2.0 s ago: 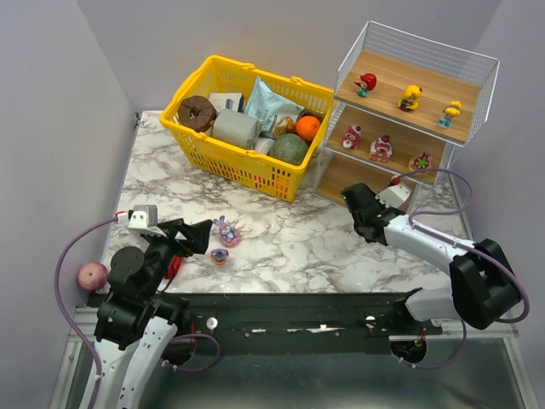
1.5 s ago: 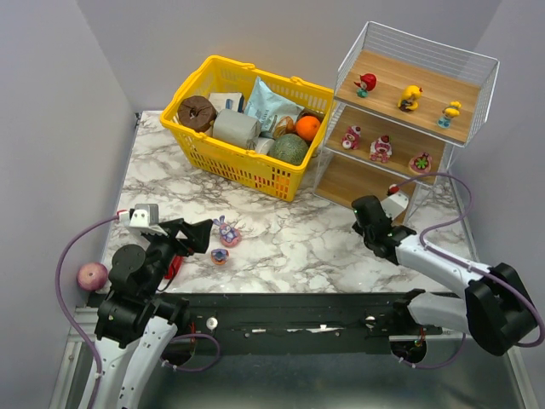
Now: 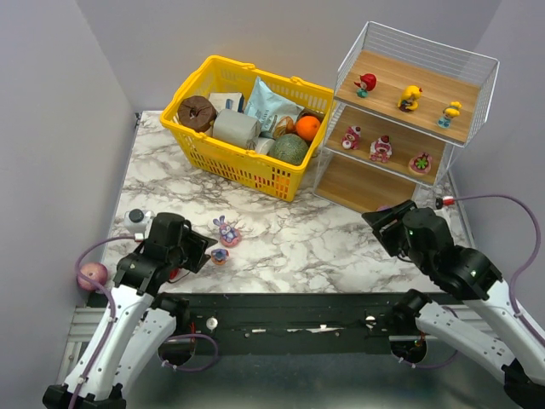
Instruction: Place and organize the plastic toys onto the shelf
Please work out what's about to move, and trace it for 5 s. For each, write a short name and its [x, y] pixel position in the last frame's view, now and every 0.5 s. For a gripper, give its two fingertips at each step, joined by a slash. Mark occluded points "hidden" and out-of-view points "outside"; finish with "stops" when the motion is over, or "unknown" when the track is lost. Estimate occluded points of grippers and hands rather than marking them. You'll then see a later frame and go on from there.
small purple toy in orange cup: [220, 256] [220, 256] [221, 251] [257, 227] [304, 201] [331, 191] [341, 188] hidden hidden hidden hidden
robot's left gripper: [209, 255]/[215, 241] [213, 253]/[216, 247] [215, 244]/[215, 244] [254, 222]/[254, 222] [304, 190]/[304, 190] [329, 183]/[329, 183] [336, 183]/[336, 183] [341, 183]/[341, 183] [332, 216]/[332, 216] [311, 234]/[313, 232] [302, 242]/[315, 227]
robot's right gripper: [365, 214]/[374, 229] [384, 220]/[392, 234] [385, 221]/[393, 235] [382, 218]/[391, 232] [391, 213]/[400, 226] [406, 222]/[415, 235] [410, 226]/[419, 239] [414, 227]/[425, 240] [397, 233]/[411, 247] [377, 243]/[393, 258] [370, 245]/[388, 259]

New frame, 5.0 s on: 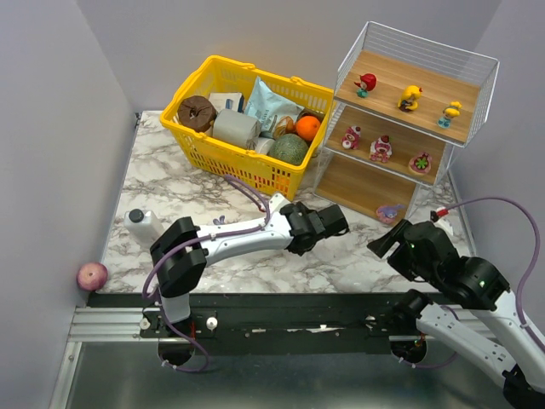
small purple toy in orange cup: hidden [305, 236] [305, 236] [305, 236] [304, 235] [302, 234] [310, 227] [322, 222] [326, 206] [328, 192] [329, 188]
robot's left gripper: [302, 242]/[315, 227] [272, 231]/[291, 207] [198, 212]/[226, 198] [203, 208]/[234, 201] [199, 207]/[230, 200] stops
robot's right gripper: [370, 245]/[388, 259] [345, 236]/[356, 252] [309, 232]/[312, 250] [305, 224]/[306, 236] [305, 228]/[305, 235] [303, 229]/[303, 229] [309, 224]/[309, 224] [322, 219]/[322, 219] [324, 203]/[324, 203] [326, 189]/[326, 189] [327, 188]/[327, 188]

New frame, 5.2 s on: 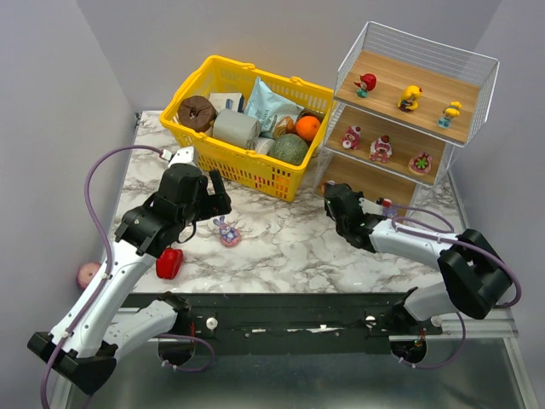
robot's left gripper: [198, 204]/[228, 199] [196, 205]/[227, 199] [194, 207]/[225, 200] [193, 206]/[223, 199] [192, 206]/[223, 199] [192, 206]/[223, 199] [192, 207]/[223, 200] [196, 214]/[226, 206] [191, 207]/[221, 200] [182, 203]/[214, 197] [169, 200]/[202, 191]
robot's right gripper: [328, 186]/[328, 186] [328, 184]/[328, 184] [330, 184]/[330, 184] [332, 185]/[332, 185] [335, 181]/[334, 185] [336, 173]/[335, 182] [329, 180]/[327, 190] [297, 189]/[299, 207] [254, 238]/[276, 248] [225, 240]/[252, 228] [222, 240]/[243, 223]

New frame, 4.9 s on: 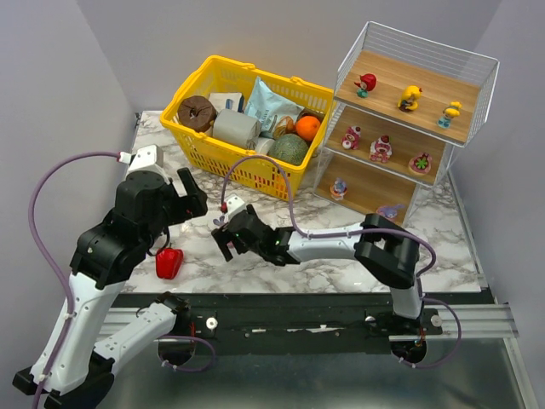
purple bunny toy on pink donut: [227, 233] [229, 233] hidden hidden hidden hidden [331, 234] stops
robot's left gripper: [171, 202]/[204, 194] [168, 198]/[202, 190] [171, 197]/[204, 190] [177, 200]/[209, 193] [180, 202]/[212, 195] [185, 202]/[217, 196] [222, 221]/[248, 217] [285, 242]/[309, 241] [311, 248]/[328, 238] [321, 248]/[331, 236] [322, 247]/[330, 238]
robot's right gripper: [221, 245]/[242, 228] [218, 247]/[236, 229] [234, 236]/[246, 230] [297, 235]/[312, 239] [324, 231]/[339, 236] [318, 234]/[342, 240] [313, 217]/[341, 223] [346, 213]/[371, 217] [360, 220]/[382, 223] [380, 224]/[400, 230] [391, 226]/[408, 233]

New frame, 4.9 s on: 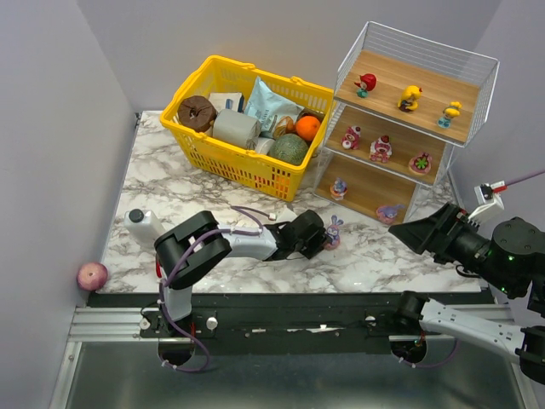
purple bunny toy on pink donut: [332, 233] [335, 232] [341, 230] [359, 211] [363, 205] [366, 201] stops
robot's left gripper: [321, 247]/[329, 238] [326, 244]/[331, 238] [331, 240]/[337, 235] [350, 220]/[356, 215] [351, 217]/[357, 211] [356, 209]/[361, 204] [357, 209]/[362, 203] [355, 210]/[361, 203] [351, 213]/[362, 201] [344, 213]/[355, 201] [347, 211]/[349, 209]
robot's right gripper: [391, 226]/[408, 232] [396, 228]/[412, 235] [399, 230]/[416, 237] [404, 231]/[420, 238] [410, 234]/[425, 242] [407, 237]/[422, 246] [407, 240]/[421, 249] [405, 241]/[419, 250] stops

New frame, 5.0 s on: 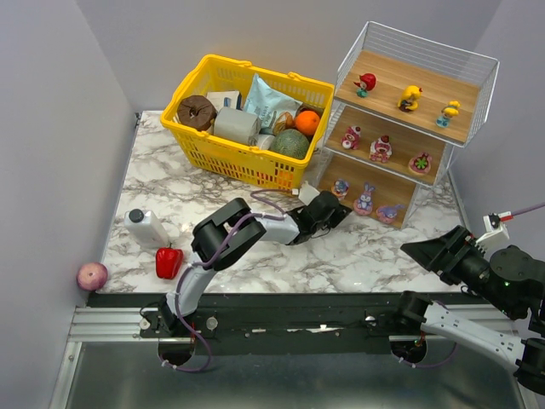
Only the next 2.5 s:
robot's left gripper: [347, 211]/[349, 209] [360, 214]/[361, 213] [363, 214]/[363, 213] [352, 223]/[358, 217] [307, 221]/[336, 217] [237, 190]/[268, 189]
robot's right gripper: [404, 244]/[417, 254] [403, 244]/[417, 254] [405, 245]/[418, 255] [405, 245]/[418, 256] [396, 239]/[415, 251] [427, 223]/[444, 236]

